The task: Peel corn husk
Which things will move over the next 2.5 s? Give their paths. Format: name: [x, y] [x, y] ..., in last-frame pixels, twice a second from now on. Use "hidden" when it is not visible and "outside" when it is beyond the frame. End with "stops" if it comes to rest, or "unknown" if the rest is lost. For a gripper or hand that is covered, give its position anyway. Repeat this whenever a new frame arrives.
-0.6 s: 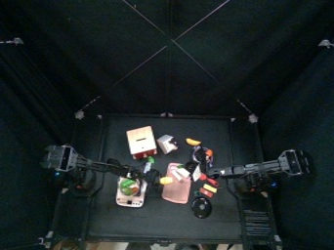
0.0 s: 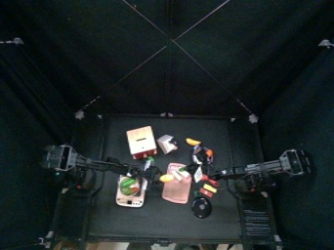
yellow toy corn cob: [166, 178] [167, 176] [167, 175] [169, 169] [169, 170] [171, 171]
green corn husk piece: [183, 170] [195, 184] [201, 183] hidden [202, 182] [202, 182]
robot's right gripper: [187, 170] [200, 182] [200, 179] [197, 175] [185, 169] [182, 168]

